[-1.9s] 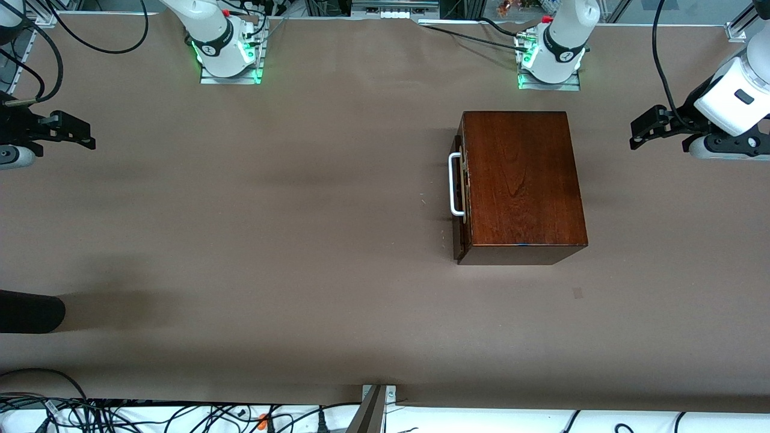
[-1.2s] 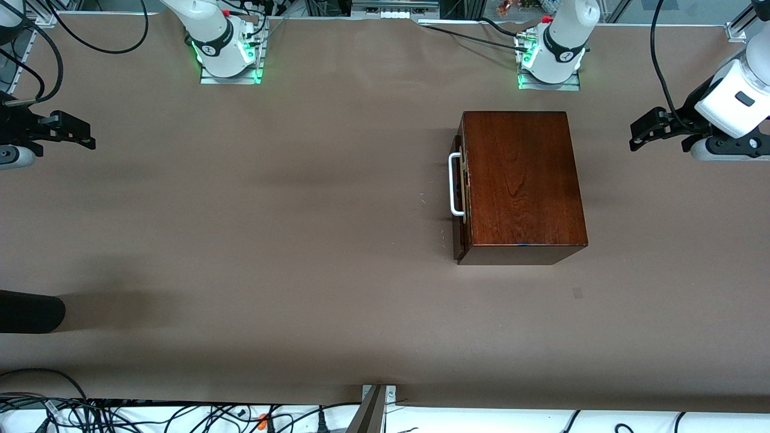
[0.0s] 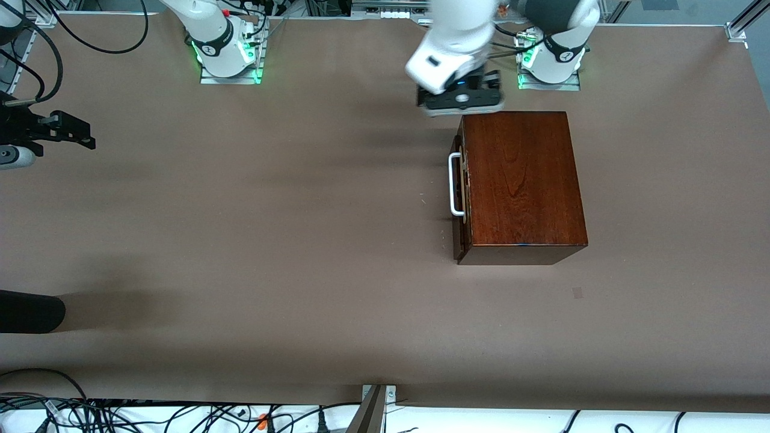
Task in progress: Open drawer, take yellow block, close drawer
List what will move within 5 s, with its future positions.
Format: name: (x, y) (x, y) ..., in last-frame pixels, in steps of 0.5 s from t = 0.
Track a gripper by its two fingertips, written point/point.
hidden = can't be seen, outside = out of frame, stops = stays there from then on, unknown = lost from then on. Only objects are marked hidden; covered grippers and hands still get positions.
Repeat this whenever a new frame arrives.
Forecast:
wooden drawer with white handle: (515, 188) (515, 188) (515, 188) (515, 188) (515, 188) (515, 188) (514, 188) (509, 188) (497, 188) (485, 188) (474, 188)
robot's left gripper: (436, 113)/(480, 110) (417, 143)/(456, 140) (418, 160)/(454, 160) (420, 167)/(454, 169) (422, 173)/(455, 175) (420, 176)/(453, 178) (418, 179)/(451, 179) (413, 180)/(446, 179) (400, 179)/(433, 178) (389, 180)/(422, 178) (375, 180)/(408, 178)

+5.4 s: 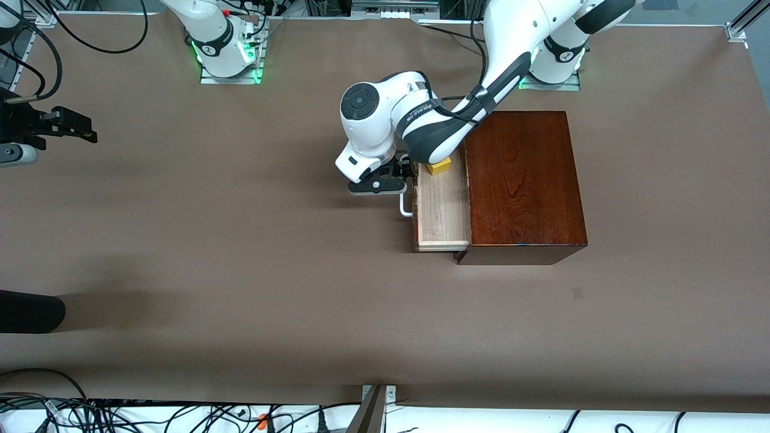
wooden drawer with white handle: (464, 188) (454, 188) (446, 188) stops
yellow block: (438, 162) (425, 164) (416, 165) stops
robot's left gripper: (369, 181)/(402, 179) (358, 181)/(392, 181) (348, 183)/(382, 183) (363, 165)/(403, 164) (452, 168)/(496, 161) (529, 191)/(574, 186) (614, 182)/(660, 182) (630, 157)/(678, 160) (633, 154)/(684, 159) stops
robot's right gripper: (46, 144)/(93, 138) (48, 145)/(95, 138) (48, 144)/(95, 138) (54, 144)/(100, 138) (95, 137)/(136, 142) (220, 149)/(252, 172) (326, 151)/(339, 186) (399, 156)/(408, 189) (414, 145)/(428, 174) (409, 152)/(424, 178) (412, 162)/(421, 178)

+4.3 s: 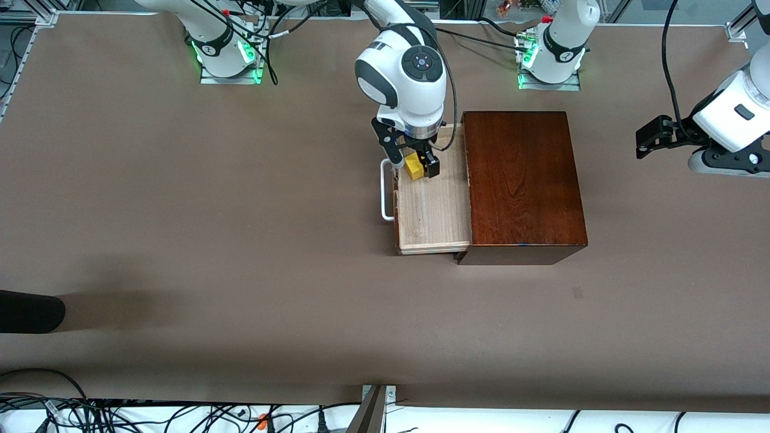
yellow block: (416, 165) (416, 166) (399, 173) (337, 194) (274, 214) (231, 222) (219, 219) stops
robot's left gripper: (640, 153)/(692, 158) (634, 152)/(686, 157) (634, 152)/(685, 157) (633, 152)/(685, 157) (633, 152)/(685, 157) (632, 152)/(683, 157) (604, 147)/(654, 157) (484, 116)/(524, 141) (413, 105)/(428, 142) (365, 126)/(365, 158) (372, 150)/(370, 181)
robot's right gripper: (412, 147)/(428, 174) (410, 156)/(423, 178) (411, 158)/(420, 174) (354, 165)/(368, 181) (261, 211)/(280, 223) (213, 226)/(233, 229) (209, 222)/(227, 222) (198, 220)/(232, 219) (136, 208)/(177, 209) (79, 184)/(123, 183) (70, 160)/(115, 159)

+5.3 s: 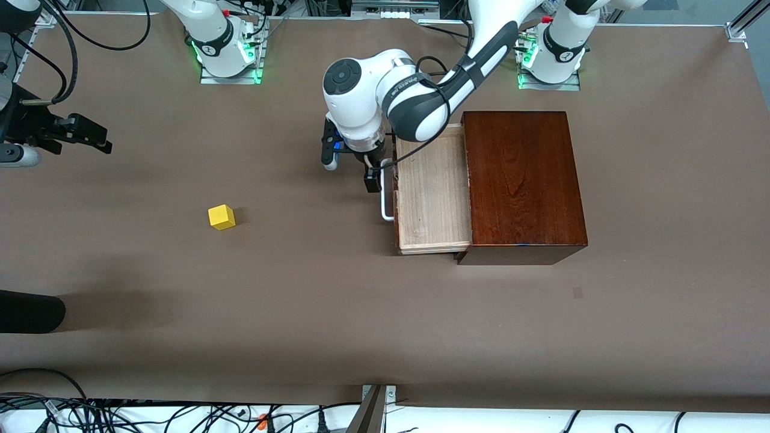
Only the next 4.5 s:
wooden drawer with white handle: (446, 188) (448, 188) (459, 188) (472, 188) (491, 188) (511, 188) stops
robot's left gripper: (379, 158)/(378, 189) (391, 160)/(392, 191) (402, 159)/(404, 191) (420, 160)/(424, 193) (449, 161)/(457, 194) (456, 163)/(465, 196) (414, 157)/(435, 184) (449, 149)/(493, 162) (546, 165)/(596, 164) (600, 151)/(649, 149)

